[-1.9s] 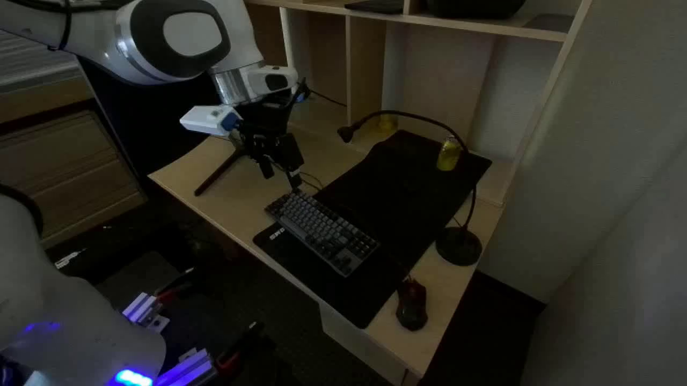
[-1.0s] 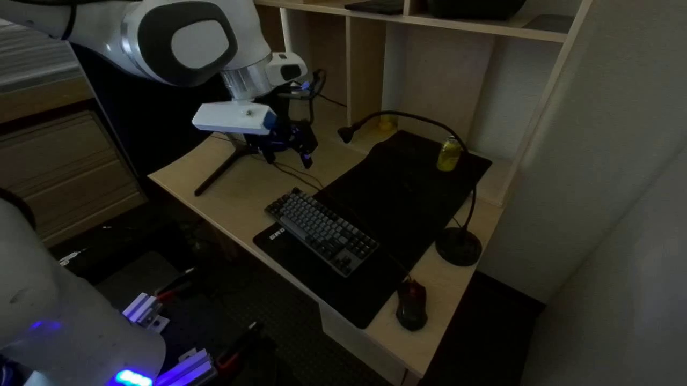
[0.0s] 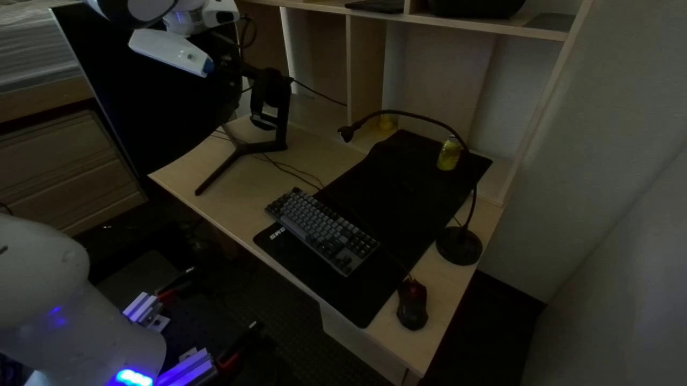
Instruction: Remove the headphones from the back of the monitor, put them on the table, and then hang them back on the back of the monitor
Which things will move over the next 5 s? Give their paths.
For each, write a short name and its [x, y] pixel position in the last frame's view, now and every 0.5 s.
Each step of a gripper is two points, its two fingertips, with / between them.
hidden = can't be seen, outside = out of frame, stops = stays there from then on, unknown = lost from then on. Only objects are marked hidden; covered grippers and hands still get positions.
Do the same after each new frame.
black and white headphones: [270, 99] [270, 99] [270, 99] [270, 99] [271, 99] [271, 98] [272, 98] [271, 96] [270, 89] [279, 76] [288, 63]
gripper: [232, 88]/[199, 76] [236, 99]/[208, 87] [249, 97]/[225, 84] [262, 92]/[237, 82] [281, 90]/[258, 84] [280, 91]/[257, 83] [273, 98]/[257, 90] [270, 93]/[260, 87] [269, 75]/[258, 68] [284, 48]/[273, 39] [297, 37]/[287, 26]

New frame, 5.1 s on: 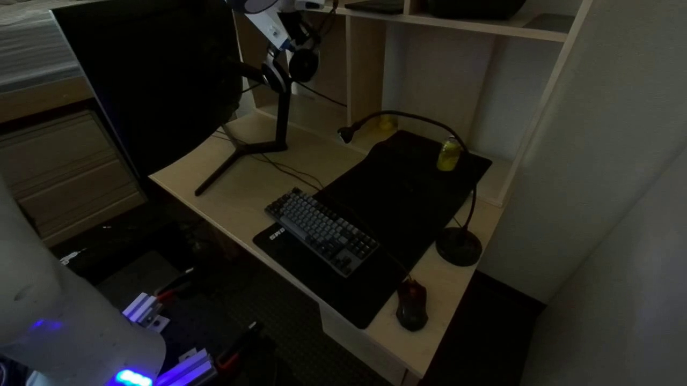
black and white headphones: [291, 59] [326, 104] [336, 149] [350, 151] [354, 162] [353, 178] [354, 186] stops
gripper: [300, 42]/[290, 32] [334, 85]/[324, 78] [341, 136]/[335, 127] [357, 139]/[351, 130] [355, 136]/[347, 121] [348, 107]/[337, 94] [292, 60]/[277, 42] [296, 72]/[282, 53] [340, 136]/[333, 118] [343, 152]/[338, 136] [339, 199]/[342, 184]

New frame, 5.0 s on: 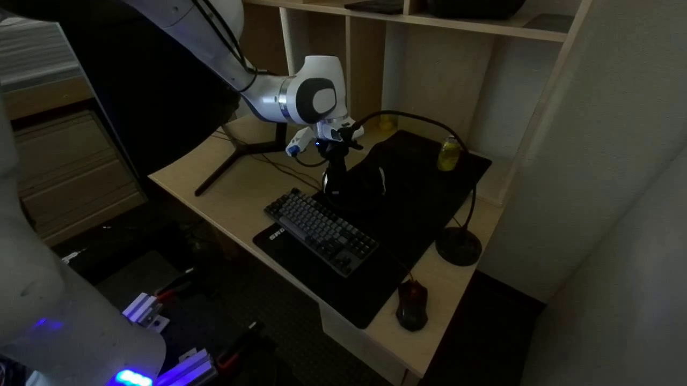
black and white headphones: [354, 186] [354, 186] [354, 186] [354, 186] [354, 186] [349, 172] [342, 153] [334, 135] [310, 113] [278, 86] [264, 73]
gripper: [339, 199]/[342, 184] [345, 205]/[348, 188] [356, 216]/[358, 197] [358, 218]/[361, 199] [363, 221]/[366, 206] [365, 217]/[367, 210] [361, 199]/[361, 196] [348, 156]/[346, 154] [326, 107]/[323, 107] [308, 89]/[305, 90] [279, 50]/[276, 52]

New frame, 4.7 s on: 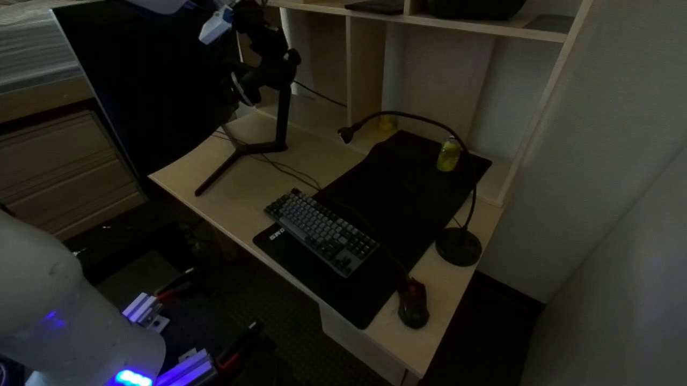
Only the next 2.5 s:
black and white headphones: [266, 76] [263, 71] [259, 66] [255, 67] [251, 80] [247, 91]
gripper: [292, 67]/[289, 68] [280, 52]/[277, 54] [281, 37]/[278, 39] [282, 47]/[279, 49] [272, 75]/[269, 77] [271, 73]/[263, 76]

